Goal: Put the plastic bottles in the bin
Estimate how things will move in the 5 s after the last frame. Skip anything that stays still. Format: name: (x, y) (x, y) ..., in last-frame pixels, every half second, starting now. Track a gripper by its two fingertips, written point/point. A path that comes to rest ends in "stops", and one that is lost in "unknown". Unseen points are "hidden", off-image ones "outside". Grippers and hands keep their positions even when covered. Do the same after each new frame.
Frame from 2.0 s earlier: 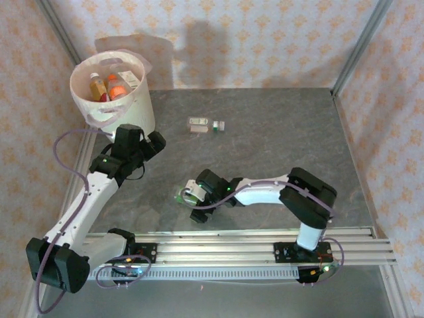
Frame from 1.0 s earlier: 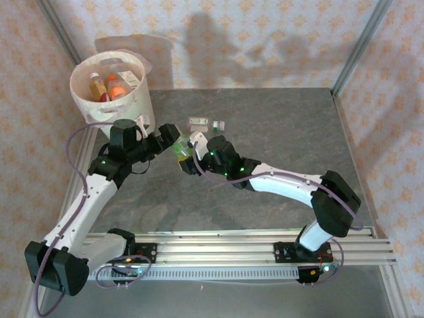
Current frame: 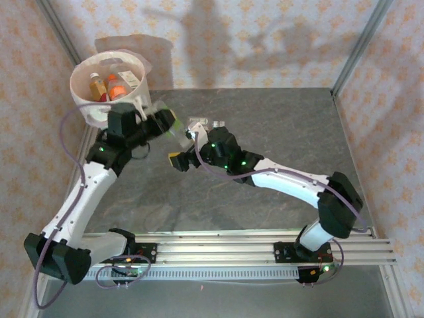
green-labelled plastic bottle: (172, 124) (130, 80) (124, 75) (128, 73) stops
clear bottle with white label: (205, 125) (205, 125) (205, 125) (205, 125) (205, 125) (205, 125) (205, 125) (205, 125) (204, 126) (200, 130) (194, 132)
robot's left gripper: (163, 120)/(172, 115) (114, 64)/(125, 55) (106, 64)/(116, 56) (112, 68)/(131, 54) (129, 65)/(148, 51) (180, 108)/(201, 94) (198, 134)/(214, 117) (197, 131)/(209, 114) (191, 134)/(202, 117) (190, 131)/(199, 121) (185, 136)/(196, 130)
robot's right gripper: (171, 155)/(188, 138) (193, 148)/(214, 132) (208, 149)/(231, 136) (209, 150)/(233, 138) (220, 140)/(245, 135) (248, 130)/(273, 135) (257, 137)/(282, 143) (269, 144)/(295, 150) (276, 149)/(302, 156) (279, 151)/(305, 159) (270, 153)/(296, 158)

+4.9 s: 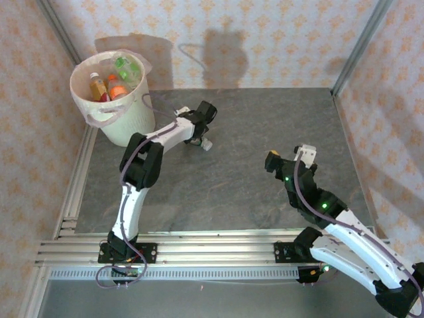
clear bottle with white label: (195, 136) (178, 110) (119, 77) (97, 81) (95, 85) (93, 89) stops
robot's left gripper: (186, 135)/(196, 127) (174, 93)/(188, 89) (97, 66)/(111, 58) (81, 73)/(93, 65) (74, 77)/(95, 69) (74, 69)/(99, 59) (86, 75)/(108, 65) (89, 70)/(110, 58) (89, 95)/(111, 81) (87, 154)/(108, 137) (105, 163)/(127, 152)
robot's right gripper: (275, 152)/(301, 159) (253, 146)/(278, 146) (250, 140)/(276, 139) (253, 146)/(278, 147) (254, 146)/(278, 148) (255, 146)/(279, 148) (255, 146)/(280, 149) (256, 147)/(280, 150) (268, 143)/(293, 148) (302, 143)/(327, 155) (289, 152)/(312, 159)

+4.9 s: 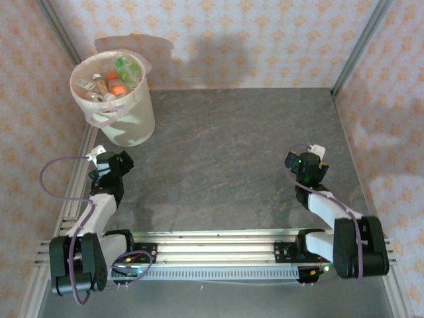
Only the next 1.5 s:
robot's left gripper: (100, 169)/(121, 155) (117, 153)/(140, 146) (127, 141)/(151, 138) (125, 151)/(148, 148)
robot's right gripper: (295, 154)/(318, 163) (282, 151)/(304, 154) (287, 142)/(309, 147) (287, 143)/(309, 148)

